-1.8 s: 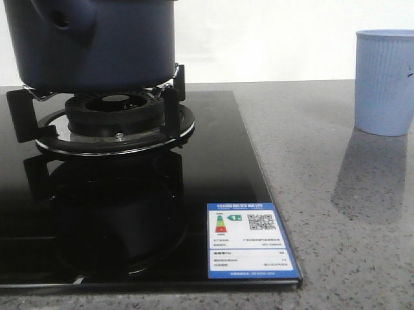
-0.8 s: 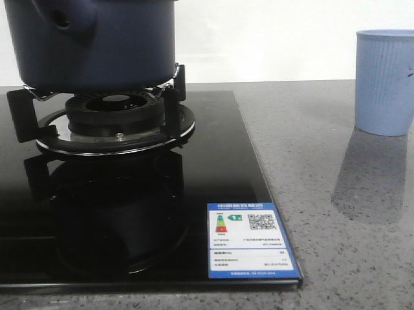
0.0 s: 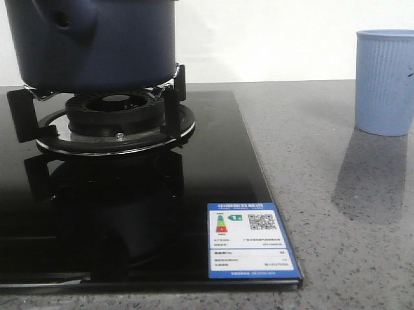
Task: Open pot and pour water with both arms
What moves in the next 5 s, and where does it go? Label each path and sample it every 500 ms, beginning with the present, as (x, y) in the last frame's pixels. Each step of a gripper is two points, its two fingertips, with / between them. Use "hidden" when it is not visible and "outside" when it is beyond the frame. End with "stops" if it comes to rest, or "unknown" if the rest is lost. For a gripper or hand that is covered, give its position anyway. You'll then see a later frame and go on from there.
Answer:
light blue ribbed cup: (386, 83) (386, 83) (383, 82) (380, 81) (381, 79) (367, 46) hidden hidden hidden hidden hidden
right gripper: outside (398, 74)/(413, 72) (375, 82)/(408, 79) (351, 91)/(403, 85) (341, 93)/(403, 88) (327, 64)/(391, 57) outside outside outside outside outside

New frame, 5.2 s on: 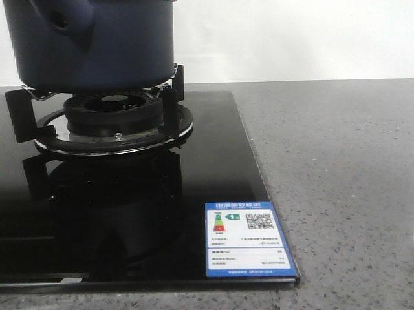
light blue ribbed cup: hidden hidden hidden hidden hidden hidden (413, 29) (405, 44) (394, 62) (385, 77) (383, 80)
right gripper: outside outside outside outside outside outside (382, 43)/(413, 39) (372, 59)/(411, 54) (359, 78)/(408, 74) (348, 92)/(407, 87) (346, 78)/(411, 74)

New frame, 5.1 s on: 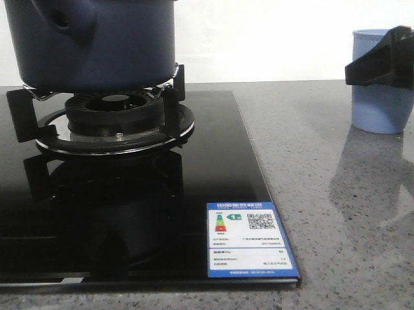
right gripper: (346, 75)/(411, 71) (388, 121)/(413, 119) outside outside outside outside outside outside outside outside outside

